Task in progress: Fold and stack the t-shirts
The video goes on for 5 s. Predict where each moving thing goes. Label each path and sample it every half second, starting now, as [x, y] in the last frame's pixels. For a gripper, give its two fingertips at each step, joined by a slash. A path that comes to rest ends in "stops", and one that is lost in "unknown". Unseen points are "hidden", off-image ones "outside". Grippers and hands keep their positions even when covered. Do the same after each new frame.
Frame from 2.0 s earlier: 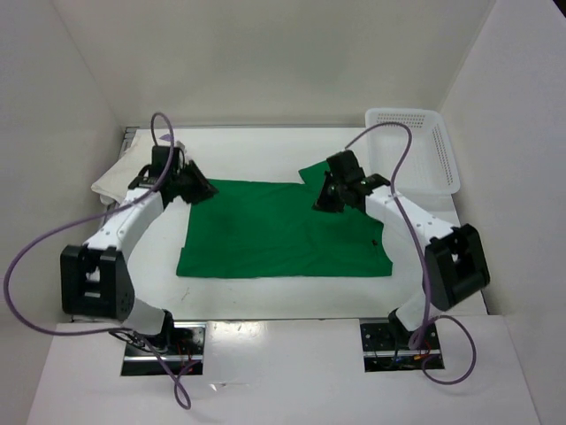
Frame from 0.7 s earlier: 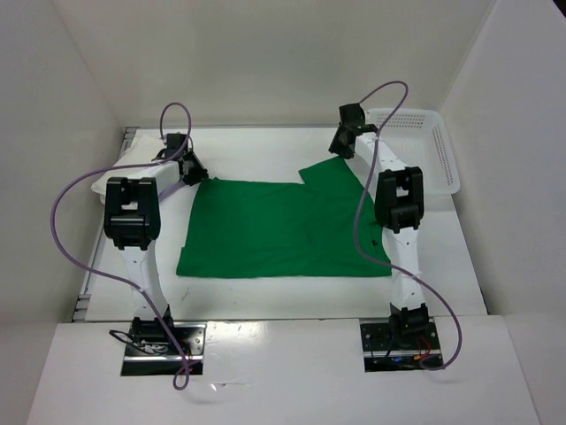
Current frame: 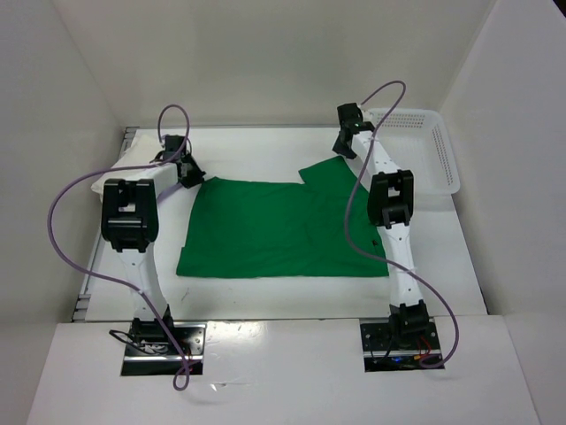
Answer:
green t-shirt: [287, 227] [287, 227] [287, 227] [286, 227] [284, 232] [283, 237] [284, 243] stops
robot's left gripper: [203, 180]/[203, 180] [202, 179]/[202, 179] [201, 181]/[201, 181] [200, 176]/[200, 176] [194, 180]/[194, 180] [187, 192]/[187, 192] [182, 207]/[182, 207] [175, 212]/[186, 203] [206, 216]/[215, 210] [208, 228]/[217, 222] [209, 229]/[217, 223]
robot's right gripper: [340, 154]/[347, 157] [337, 153]/[343, 156] [340, 159]/[340, 159] [347, 159]/[347, 159] [363, 191]/[363, 191] [373, 216]/[373, 216] [375, 240]/[375, 240] [372, 241]/[372, 241] [330, 229]/[334, 231] [325, 215]/[331, 218] [326, 227]/[330, 229]

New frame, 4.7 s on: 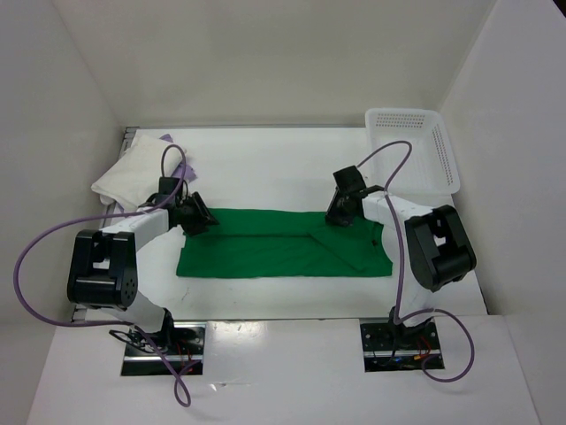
green t-shirt: [284, 243] [284, 243] [284, 243] [284, 243] [277, 240] [261, 232] [247, 224] [238, 214] [237, 212] [243, 212] [251, 211]
robot's left gripper: [208, 228]/[217, 222] [209, 230]/[217, 224] [209, 229]/[218, 223] [207, 211]/[216, 205] [198, 226]/[206, 219] [218, 233]/[222, 230] [181, 222]/[188, 215] [187, 208]/[191, 205] [190, 208]/[193, 205] [187, 212]/[191, 209] [189, 214]/[194, 211]
robot's right gripper: [327, 220]/[333, 223] [325, 228]/[327, 229] [310, 246]/[313, 247] [310, 241]/[312, 242] [329, 238]/[330, 238] [326, 229]/[326, 229] [271, 172]/[271, 172] [261, 164]/[265, 164] [231, 265]/[242, 265] [213, 275]/[223, 277] [225, 268]/[225, 268]

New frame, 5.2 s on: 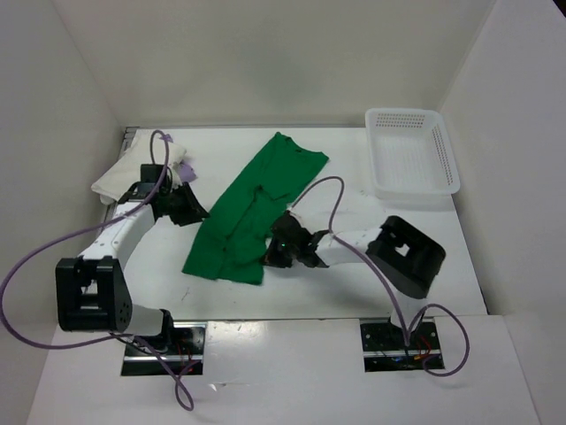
green t-shirt: [254, 211] [263, 215] [271, 220] [267, 216] [263, 213] stops
robot's left gripper: [202, 218]/[208, 215] [229, 192]/[239, 188] [241, 167]/[255, 163] [258, 158]/[258, 158] [225, 153]/[231, 150] [207, 207]/[220, 199] [220, 272]/[232, 264] [221, 293]/[230, 284] [218, 283]/[224, 277] [225, 271]/[225, 271] [230, 262]/[230, 262]
robot's right gripper: [261, 262]/[261, 262] [302, 271]/[309, 274] [309, 265]/[317, 269] [310, 264]/[318, 268] [308, 266]/[319, 271] [301, 270]/[314, 275] [296, 275]/[308, 280] [293, 279]/[299, 282] [296, 278]/[301, 281] [300, 281]/[300, 281] [299, 257]/[299, 257]

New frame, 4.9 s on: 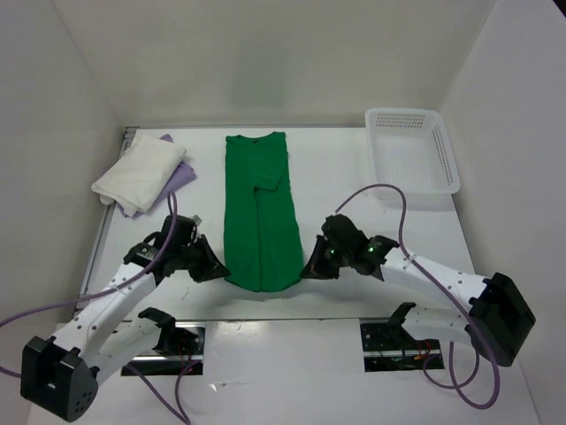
green t-shirt: [261, 214] [261, 194] [262, 186] [260, 185] [259, 185] [259, 185] [259, 185] [259, 185] [261, 192] [265, 204] [267, 210]
robot's left gripper: [229, 273]/[229, 273] [224, 218]/[224, 218] [228, 197]/[228, 197] [218, 187]/[218, 187] [217, 175]/[225, 169] [246, 224]/[253, 218] [225, 237]/[235, 229] [226, 243]/[235, 234] [230, 235]/[232, 233] [229, 238]/[229, 238] [227, 253]/[227, 253]
robot's right gripper: [302, 275]/[302, 275] [295, 208]/[295, 208] [301, 190]/[301, 190] [295, 181]/[295, 181] [293, 177]/[293, 178] [267, 197]/[267, 197] [289, 210]/[296, 212] [298, 225]/[309, 229] [295, 224]/[297, 225] [305, 233]/[305, 233] [315, 245]/[315, 245]

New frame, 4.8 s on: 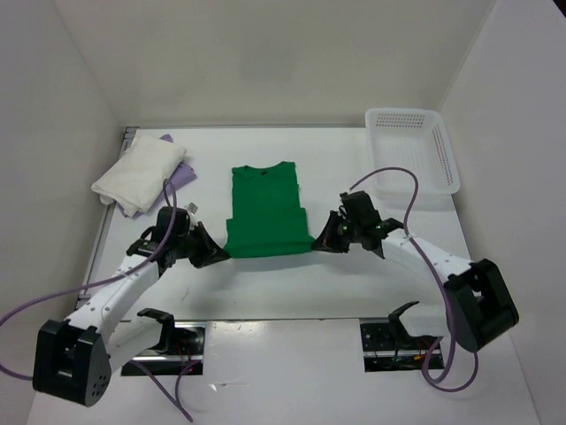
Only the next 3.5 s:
green t-shirt: [266, 212] [267, 205] [260, 191] [261, 191] [263, 191] [273, 185] [224, 145] [144, 168]
robot's left gripper: [228, 256]/[228, 256] [228, 215]/[228, 215] [222, 179]/[222, 179] [206, 178]/[223, 163] [220, 200]/[235, 186] [256, 190]/[256, 190] [209, 122]/[209, 122] [113, 189]/[121, 165]
robot's right gripper: [313, 247]/[313, 247] [306, 197]/[306, 197] [289, 166]/[289, 166] [285, 152]/[294, 156] [306, 185]/[322, 192] [313, 195]/[329, 202] [313, 200]/[328, 207] [309, 206]/[326, 212]

